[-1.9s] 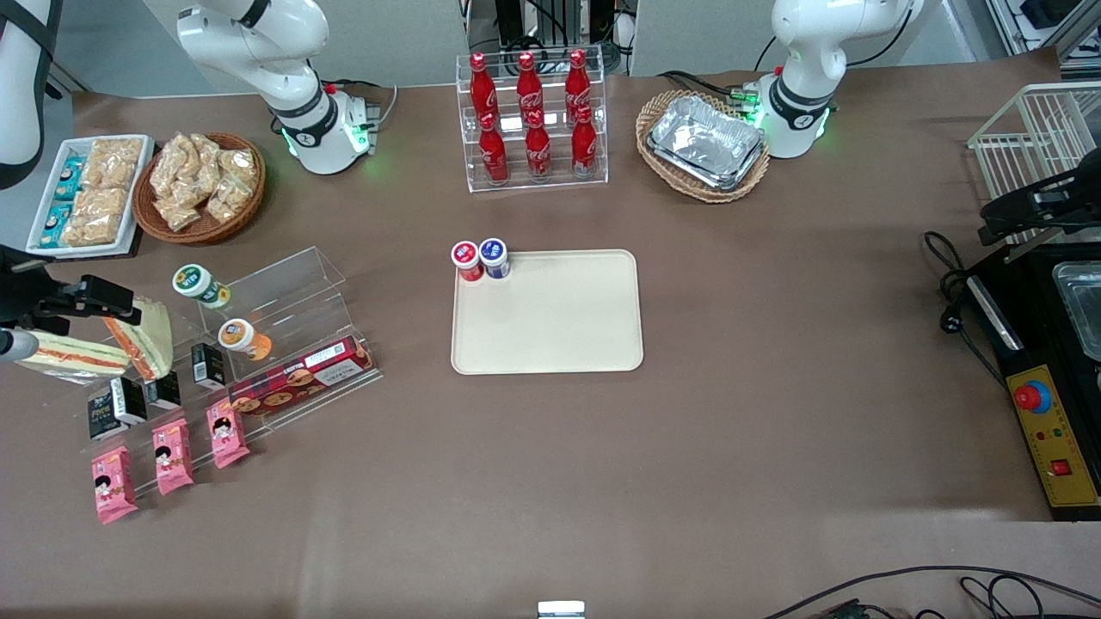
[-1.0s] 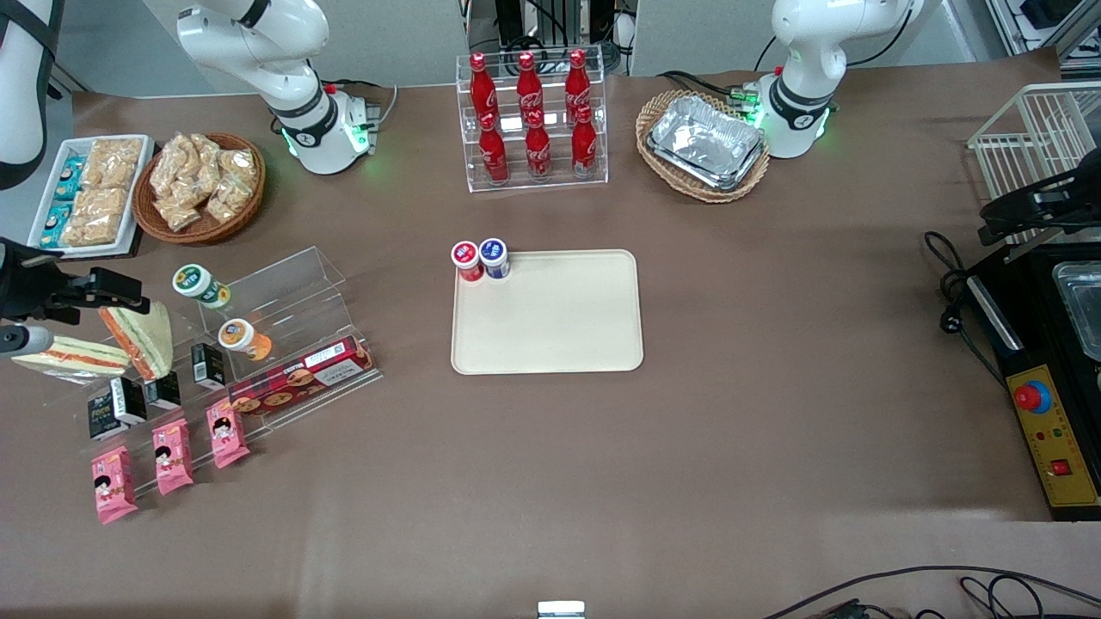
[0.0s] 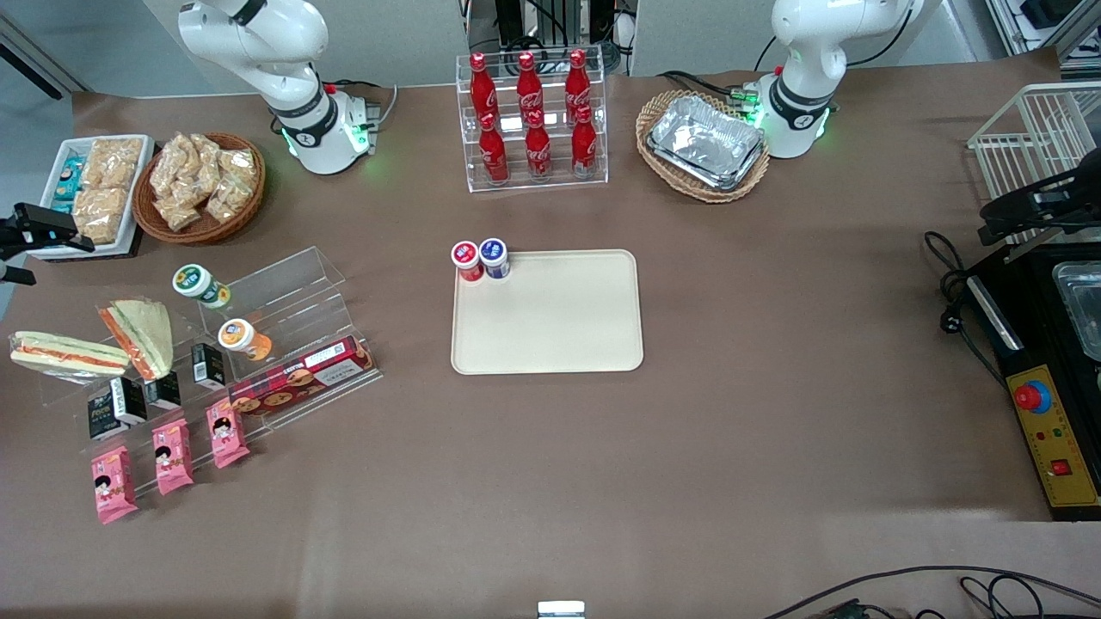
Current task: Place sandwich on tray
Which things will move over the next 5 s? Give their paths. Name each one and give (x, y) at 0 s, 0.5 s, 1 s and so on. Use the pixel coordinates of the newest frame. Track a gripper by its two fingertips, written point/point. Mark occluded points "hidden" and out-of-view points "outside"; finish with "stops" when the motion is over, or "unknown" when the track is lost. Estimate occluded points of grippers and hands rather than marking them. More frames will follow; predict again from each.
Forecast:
left gripper: (93, 248)/(74, 224) (80, 271)/(59, 249) (70, 285)/(50, 295) (60, 299)/(41, 343) (56, 307)/(39, 362) (57, 312)/(43, 366) (61, 316)/(47, 369) (65, 319)/(52, 371) (60, 336)/(56, 363) (44, 330)/(39, 358) (43, 318)/(36, 347)

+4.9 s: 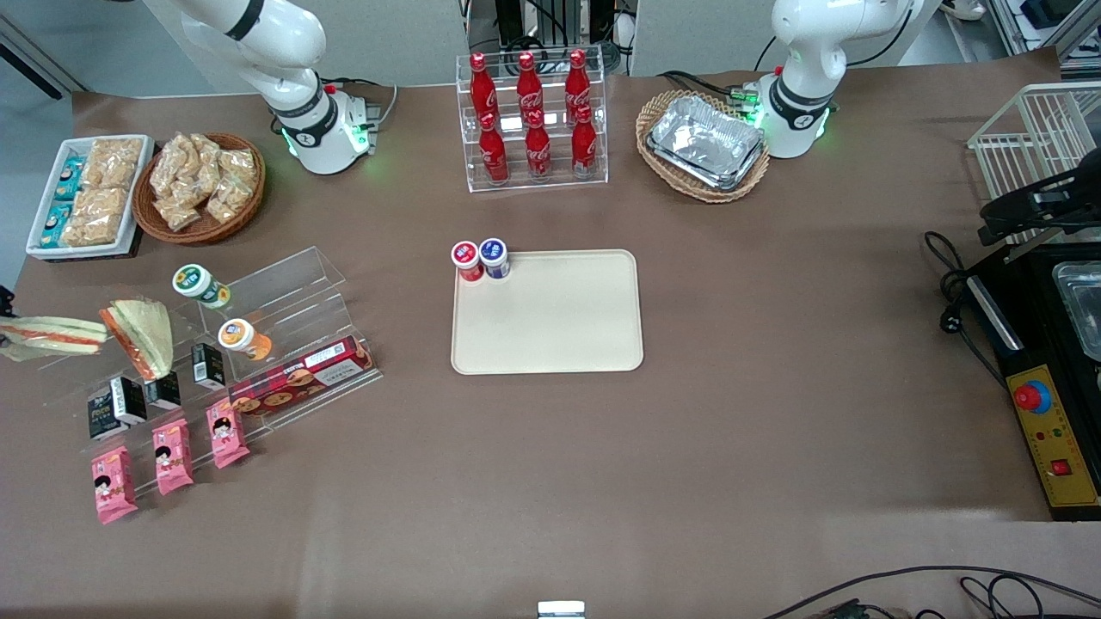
wrapped triangular sandwich: (48, 337) (163, 321) (285, 306) (417, 300) (499, 319) (520, 334) (534, 342) stops
left gripper: (24, 320)/(17, 349) (144, 305)/(138, 333) (271, 291)/(266, 319) (413, 287)/(406, 314) (507, 308)/(500, 333) (528, 325)/(523, 346) (539, 333)/(534, 354) (540, 336)/(535, 357) (548, 329)/(518, 370) (496, 318)/(453, 340) (415, 308)/(371, 299)

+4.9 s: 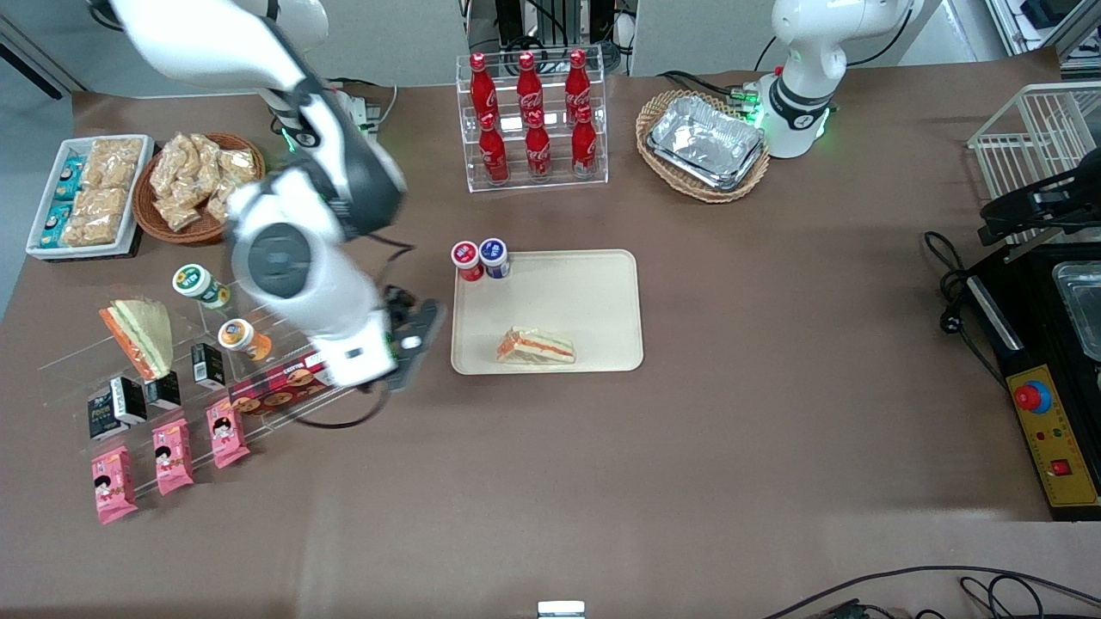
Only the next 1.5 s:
left gripper: (437, 309)/(389, 304) (299, 298)/(278, 272) (238, 285)/(224, 256) (193, 271)/(183, 244)

